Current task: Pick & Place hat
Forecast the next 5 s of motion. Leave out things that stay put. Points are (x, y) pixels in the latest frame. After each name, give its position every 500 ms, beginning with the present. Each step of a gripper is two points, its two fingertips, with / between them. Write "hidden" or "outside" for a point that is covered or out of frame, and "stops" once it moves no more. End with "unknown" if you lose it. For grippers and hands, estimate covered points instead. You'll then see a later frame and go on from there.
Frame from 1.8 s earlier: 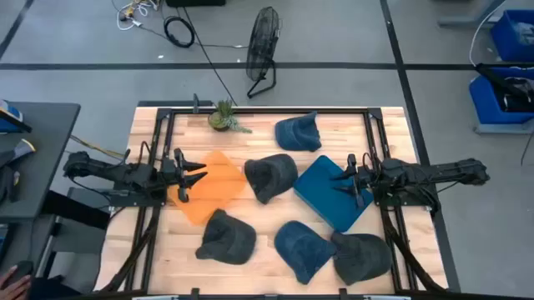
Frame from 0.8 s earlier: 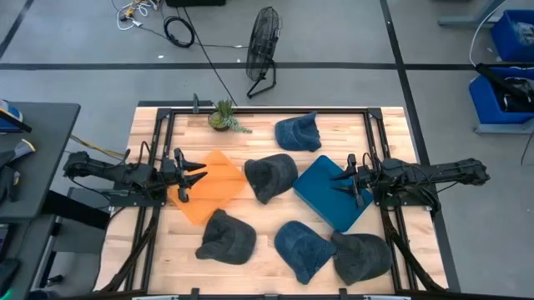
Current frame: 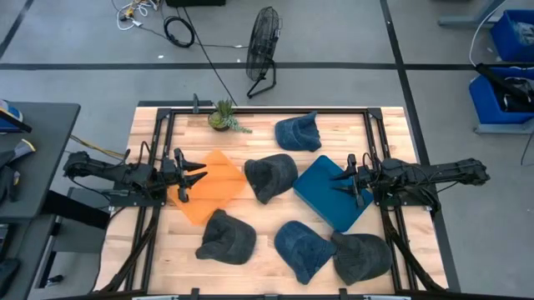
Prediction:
robot's left gripper: (206, 166)/(207, 172) (206, 166)/(207, 172) (206, 166)/(207, 172) (206, 166)/(207, 172) (206, 166)/(207, 172) (205, 162)/(207, 168) (194, 147)/(197, 153) (194, 143)/(198, 152) (203, 147)/(207, 157) (202, 143)/(207, 152) (201, 129)/(207, 138)
robot's right gripper: (330, 188)/(329, 180) (330, 188)/(329, 180) (330, 188)/(329, 180) (330, 188)/(329, 180) (330, 188)/(329, 180) (330, 188)/(329, 180) (330, 188)/(329, 180) (330, 188)/(329, 180) (334, 182)/(333, 174) (340, 156)/(341, 149) (332, 140)/(336, 133)

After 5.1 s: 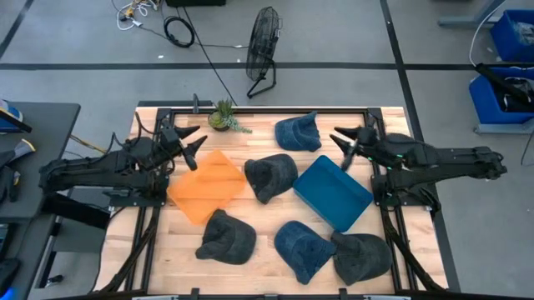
blue denim cap: (298, 133) (298, 133) (298, 133) (298, 132) (301, 124) (312, 129) (327, 164) (329, 184) (327, 187) (324, 191) (323, 193)
robot's right gripper: (328, 135)/(332, 129) (306, 133)/(311, 128) (304, 139)/(308, 135) (306, 143)/(309, 140) (309, 132)/(309, 132) (320, 131)/(320, 131) (339, 175)/(339, 175) (341, 194)/(341, 193) (337, 194)/(338, 194) (330, 197)/(333, 196) (324, 194)/(330, 190)

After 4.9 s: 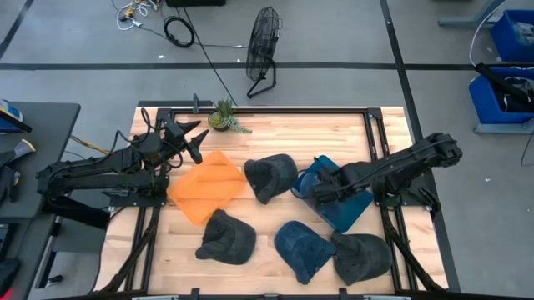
blue denim cap: (323, 193) (323, 193) (323, 193) (323, 193) (323, 193) (323, 193) (323, 193) (323, 193) (323, 192) (327, 187) (331, 182)
blue denim cap: (303, 250) (303, 250) (303, 250) (303, 250) (302, 248) (301, 246) (300, 246) (300, 250) (311, 228) (320, 207) (325, 188)
blue plastic tray: (333, 193) (333, 193) (333, 193) (333, 193) (333, 193) (333, 193) (333, 193) (333, 193) (333, 193) (336, 188) (339, 183)
robot's left gripper: (201, 122)/(208, 130) (201, 122)/(208, 130) (201, 122)/(208, 130) (202, 122)/(209, 130) (222, 174)/(220, 182) (227, 174)/(226, 184) (227, 172)/(226, 183) stops
robot's right gripper: (326, 194)/(332, 191) (316, 203)/(321, 197) (302, 204)/(305, 198) (305, 241)/(304, 233) (306, 244)/(304, 236) (302, 237)/(301, 229) (303, 243)/(301, 231) (305, 237)/(304, 236) (317, 210)/(317, 210) (334, 195)/(334, 195) (334, 173)/(334, 173)

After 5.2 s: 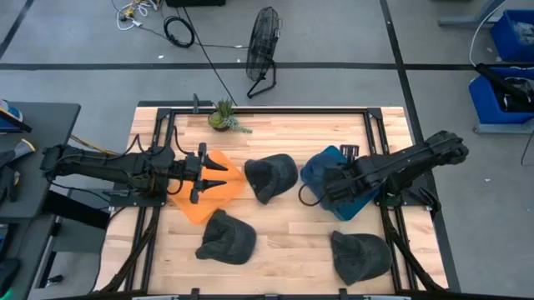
blue denim cap: (328, 178) (338, 183) stops
dark gray cap: (270, 177) (270, 177) (270, 177) (270, 177) (270, 177) (270, 177) (270, 177) (270, 177) (270, 177) (264, 163) (246, 166)
robot's left gripper: (228, 170)/(226, 181) (228, 170)/(226, 181) (228, 166)/(227, 177) (227, 160)/(228, 169) (226, 157)/(227, 166) (239, 138)/(241, 147) (255, 155)/(255, 163) (257, 161)/(257, 169) (258, 163)/(258, 164) (255, 152)/(255, 152) (214, 152)/(214, 152)
robot's right gripper: (340, 170)/(340, 170) (349, 174)/(349, 174) (346, 178)/(346, 173) (332, 183)/(334, 174) (297, 186)/(298, 176) (294, 181)/(297, 172) stops

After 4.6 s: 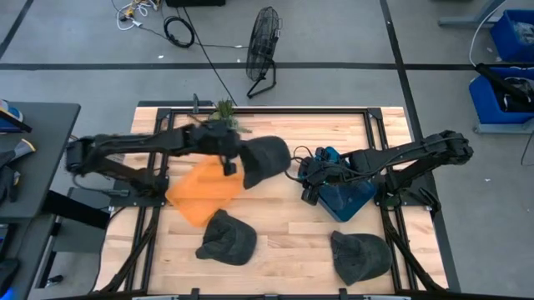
dark gray cap: (263, 160) (242, 168) (222, 176) (205, 185) (202, 185) (199, 184) (208, 190) (211, 194) stops
robot's left gripper: (248, 150)/(248, 150) (204, 156)/(204, 156) (196, 170)/(196, 170) (187, 179)/(187, 179) (186, 171)/(186, 172) (188, 178)/(188, 178) (193, 186)/(193, 187) (194, 188)/(196, 192) (210, 198)/(210, 204) (230, 205)/(226, 214) (232, 220)/(226, 230)

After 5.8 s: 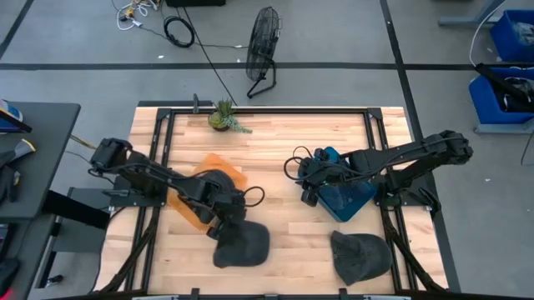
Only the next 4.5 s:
dark gray cap: (211, 197) (207, 195) (206, 195) (209, 197) (214, 200) (219, 204) (225, 211) stops
dark gray cap: (241, 242) (234, 205) (212, 185) (210, 191) (214, 197) (219, 204) (225, 210) stops
orange plastic tray: (207, 192) (207, 192) (207, 192) (209, 193) (213, 195) (218, 200) (225, 206) stops
robot's left gripper: (237, 224)/(237, 224) (233, 187)/(233, 188) (189, 171)/(189, 172) (194, 181)/(194, 182) (197, 188)/(198, 189) (204, 188)/(206, 192) (211, 199)/(213, 205) (217, 193)/(219, 199) (225, 161)/(228, 168) (228, 144)/(230, 151)
robot's right gripper: (296, 183)/(299, 174) (296, 182)/(299, 174) (296, 182)/(299, 174) (296, 182)/(299, 174) (296, 182)/(299, 174) (296, 182)/(299, 174) (295, 182)/(298, 174) (296, 186)/(298, 177) (309, 213)/(311, 205) (346, 237)/(354, 234)

